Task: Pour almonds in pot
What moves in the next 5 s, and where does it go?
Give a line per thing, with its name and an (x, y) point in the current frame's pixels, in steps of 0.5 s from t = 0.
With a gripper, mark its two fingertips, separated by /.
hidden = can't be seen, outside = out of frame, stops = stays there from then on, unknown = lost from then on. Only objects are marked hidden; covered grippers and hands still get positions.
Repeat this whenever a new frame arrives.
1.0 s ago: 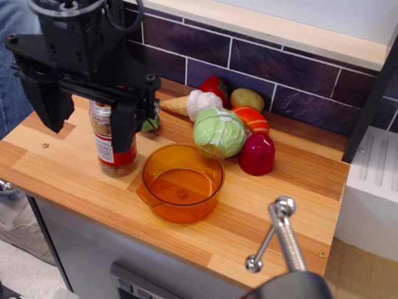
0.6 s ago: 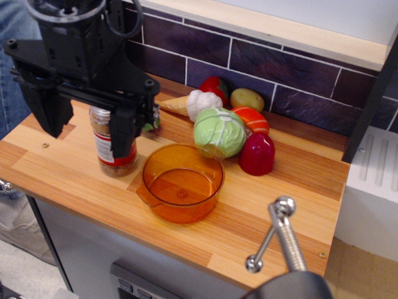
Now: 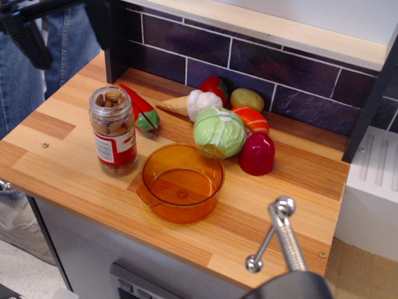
clear almond jar with red label: (114, 133) (114, 133) (114, 133) (115, 133) (119, 132) (129, 128) (143, 118) (157, 108) (160, 107) (165, 104) (165, 101)
brown almond: (113, 96) (113, 96) (113, 96) (114, 96) (119, 98) (131, 98) (152, 102) (171, 108) (173, 124) (176, 199) (178, 200)
black robot gripper: (44, 68)/(106, 49) (30, 77)/(80, 51) (50, 105)/(95, 82) (77, 126)/(119, 103) (94, 143)/(135, 120) (104, 138)/(145, 115) (120, 127)/(163, 106) (134, 115)/(178, 98) (135, 110)/(182, 94) (141, 104)/(185, 89) (142, 100)/(186, 85)

